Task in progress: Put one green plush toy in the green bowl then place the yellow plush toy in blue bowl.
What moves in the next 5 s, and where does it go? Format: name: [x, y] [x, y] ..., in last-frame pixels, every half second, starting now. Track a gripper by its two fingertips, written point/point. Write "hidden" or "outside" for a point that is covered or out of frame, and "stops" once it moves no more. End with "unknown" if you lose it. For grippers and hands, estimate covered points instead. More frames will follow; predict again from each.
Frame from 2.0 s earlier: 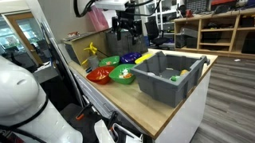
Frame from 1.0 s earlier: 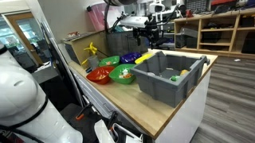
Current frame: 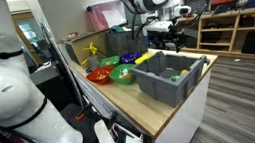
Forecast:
green plush toy: [175, 79] [175, 79] [175, 79] [175, 79] [175, 79] [175, 79] [176, 79] [177, 73] [175, 62] [171, 48] [161, 41]
gripper: [178, 52]/[165, 49] [186, 60]/[172, 58] [185, 70]/[171, 67] [186, 72]/[173, 70] [187, 75]/[175, 72] [183, 79]/[175, 77] [180, 79]/[178, 78] [180, 74]/[179, 74] [180, 60]/[179, 60] [176, 47]/[175, 47] [164, 38]/[163, 38]

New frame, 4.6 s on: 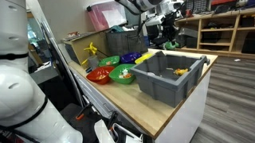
green plush toy: [171, 46] [159, 41] [147, 41] [136, 43] [130, 46] [129, 54] [129, 61] [127, 69] [126, 72] [125, 74] [125, 74]
gripper: [174, 45]/[173, 45] [161, 37]/[160, 37] [148, 39]/[147, 39] [139, 43]/[138, 43] [133, 47]/[132, 46] [131, 55]/[130, 54] [132, 61]/[132, 61] [131, 68]/[130, 68] [130, 71]/[128, 70] [135, 67]/[128, 64] [139, 51]/[130, 48]

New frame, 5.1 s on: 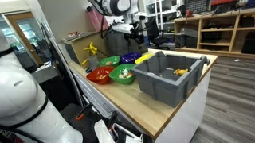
gripper: [140, 49]/[130, 46] [148, 35]/[137, 35] [145, 29]/[134, 29] [141, 26]/[129, 27] [138, 8]/[125, 11] [157, 6]/[143, 9] [179, 25]/[165, 25] [182, 44]/[171, 41] [182, 53]/[172, 50] [183, 61]/[173, 57] [186, 67]/[176, 63]

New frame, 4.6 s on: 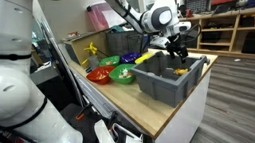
yellow plush toy: [181, 72] [181, 72] [181, 72] [182, 73] [183, 72] [182, 65] [177, 53] [167, 44] [155, 43] [146, 47] [141, 49]
gripper: [184, 62]/[174, 59] [186, 68]/[176, 64] [186, 72]/[176, 68] [185, 75]/[178, 73] [183, 74]/[181, 73] [183, 67]/[181, 67] [175, 54]/[174, 54] [164, 42]/[163, 42] [154, 44]/[152, 44] [144, 47]/[143, 47] [140, 49]/[139, 49]

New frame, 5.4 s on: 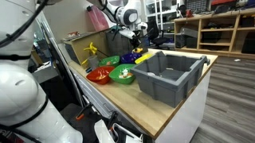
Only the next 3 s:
yellow plush toy: [137, 50] [134, 52] [131, 55] [130, 60] hidden hidden hidden
gripper: [136, 51]/[135, 50] [132, 51]/[131, 51] [131, 52]/[127, 49] [138, 46]/[132, 42] [143, 39]/[136, 36] [145, 26]/[135, 25] [145, 17]/[134, 19]

